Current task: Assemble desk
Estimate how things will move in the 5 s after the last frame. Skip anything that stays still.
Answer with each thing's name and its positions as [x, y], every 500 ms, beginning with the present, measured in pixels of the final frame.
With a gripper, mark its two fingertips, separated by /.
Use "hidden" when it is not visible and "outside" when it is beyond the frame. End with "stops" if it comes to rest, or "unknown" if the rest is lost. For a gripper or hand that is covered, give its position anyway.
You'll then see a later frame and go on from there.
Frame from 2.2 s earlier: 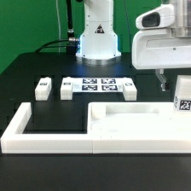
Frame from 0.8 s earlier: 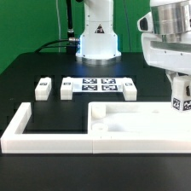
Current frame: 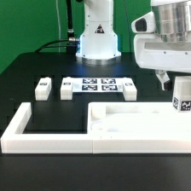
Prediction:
gripper: [173, 90]/outside [167, 92]/outside [169, 92]/outside [176, 91]/outside [179, 90]/[189, 93] [187, 89]/outside [175, 89]/outside [169, 90]/outside [168, 92]/outside [175, 91]/outside [175, 90]/[188, 92]

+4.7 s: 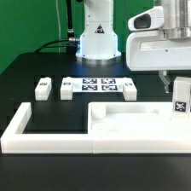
gripper: [175, 91]/outside [177, 89]/[187, 92] [181, 89]/[184, 94] [184, 89]/[184, 96] [185, 80]/[185, 89] [184, 62]/[186, 68] [183, 59]/[186, 64] [166, 53]/[181, 53] [159, 56]/[185, 53] [141, 74]/[169, 71] [137, 78]/[166, 74]

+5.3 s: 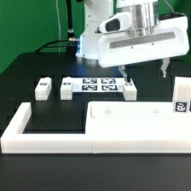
white desk leg: [130, 89] [130, 89] [130, 89] [130, 89] [130, 89] [130, 89] [129, 89] [129, 89] [126, 81] [123, 72] [120, 63]
gripper: [132, 81]/[160, 77] [135, 85]/[162, 82] [128, 84]/[154, 80] [118, 87]/[143, 83] [118, 90]/[143, 88] [117, 92]/[142, 90] [117, 91]/[140, 90] [122, 91]/[136, 90] [123, 91]/[134, 90] [122, 90]/[133, 89] [114, 62]/[125, 60]

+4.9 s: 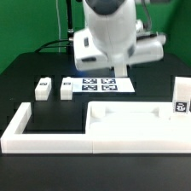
white desk leg: [120, 65] [117, 52] [112, 50] [104, 56] [97, 57] [99, 63] [102, 69] [101, 75] [101, 82] [101, 90] [100, 93]
gripper: [114, 64]/[125, 62] [112, 64]/[124, 62] [107, 44]/[120, 42] [97, 42]/[112, 40] [88, 41]/[103, 41] [86, 50]/[102, 50] [91, 49]/[107, 49] [94, 58]/[110, 59] [94, 70]/[110, 70] [94, 76]/[110, 76] [94, 80]/[110, 81]

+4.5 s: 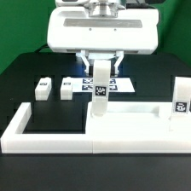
white desk leg: [101, 90] [100, 93] [101, 97] [101, 100] [99, 101] [99, 101] [99, 101] [99, 101] [98, 101] stops
gripper: [94, 76]/[110, 76] [94, 80]/[110, 81] [93, 81]/[108, 82] [95, 87]/[110, 88] [87, 86]/[115, 88] [84, 86]/[118, 88] [87, 84]/[122, 84] [81, 91]/[116, 90] [86, 90]/[108, 89] [90, 90]/[104, 91] [92, 89]/[101, 92]

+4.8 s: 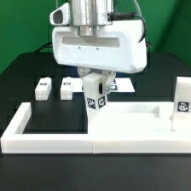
white desk leg: [96, 101] [96, 101] [97, 101] [97, 101] [97, 101] [97, 101] [98, 101] [98, 103] stops
gripper: [91, 90]/[102, 92] [94, 89]/[100, 92] [93, 89]/[105, 93] [80, 89]/[113, 92] [79, 87]/[113, 87] [83, 87]/[110, 88] [87, 87]/[106, 89] [93, 88]/[102, 94] [94, 88]/[103, 95] [88, 91]/[116, 96] [86, 91]/[115, 95]

